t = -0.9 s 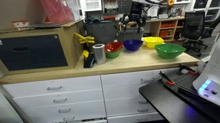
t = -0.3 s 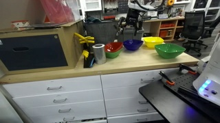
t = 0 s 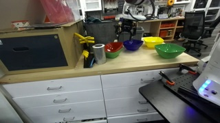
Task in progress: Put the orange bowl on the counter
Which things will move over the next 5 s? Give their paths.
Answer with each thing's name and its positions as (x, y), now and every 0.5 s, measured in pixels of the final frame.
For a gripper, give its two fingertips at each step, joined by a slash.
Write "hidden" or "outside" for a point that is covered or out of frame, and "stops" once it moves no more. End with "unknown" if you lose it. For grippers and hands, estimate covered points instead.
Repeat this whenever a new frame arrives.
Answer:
red-orange bowl: (113, 48) (113, 48) (113, 48) (113, 48) (113, 48) (113, 48) (113, 48) (112, 46) (110, 43) (108, 41) (115, 37)
gripper: (129, 41)/(118, 40) (124, 45)/(115, 45) (122, 44)/(113, 44) (120, 44)/(115, 43) (119, 40)/(111, 39) (124, 39)/(116, 39) (129, 45)/(121, 45) (126, 46)/(123, 46) (122, 43)/(121, 43) (120, 36)/(119, 36) (121, 29)/(120, 29)

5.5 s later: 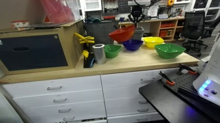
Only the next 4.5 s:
red-orange bowl: (122, 34) (132, 41) (133, 46) (137, 49) (142, 53) stops
gripper: (135, 27)/(134, 27) (146, 34)/(145, 34) (146, 40)/(146, 40) (149, 41)/(148, 42) (150, 41)/(145, 41) (144, 37)/(134, 36) (138, 30)/(127, 29) (136, 25)/(125, 25) (134, 20)/(123, 21) (132, 19)/(122, 19)

